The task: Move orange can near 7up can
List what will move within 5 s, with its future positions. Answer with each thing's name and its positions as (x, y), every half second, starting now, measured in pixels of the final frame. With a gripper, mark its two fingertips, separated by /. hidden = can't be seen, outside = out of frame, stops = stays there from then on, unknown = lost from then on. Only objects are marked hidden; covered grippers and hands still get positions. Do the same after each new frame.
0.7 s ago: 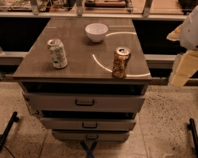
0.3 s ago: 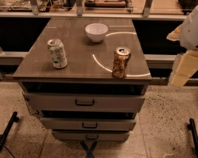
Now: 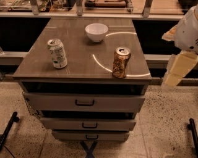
orange can: (121, 62) (121, 62) (121, 62) (121, 62) (121, 62) (121, 62) (121, 62) (121, 60) (119, 58) (116, 52) (105, 41)
robot gripper: (166, 88)/(162, 38) (147, 81)/(146, 33) (131, 71)/(133, 27) (120, 68)/(123, 26) (117, 68)/(120, 27) (119, 70)/(122, 29) (124, 71)/(127, 31) (123, 66)/(124, 46) (121, 62)/(123, 49) (118, 56)/(120, 43) (108, 46)/(110, 32)

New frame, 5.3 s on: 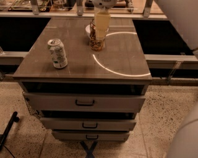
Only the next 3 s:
orange can: (97, 35) (87, 41) (79, 48) (75, 51) (72, 50) stops
robot gripper: (100, 39)/(102, 26) (88, 45)/(90, 32) (80, 52)/(81, 39) (76, 55)/(77, 42) (73, 54)/(74, 41) (73, 54)/(75, 37) (75, 59)/(78, 26)

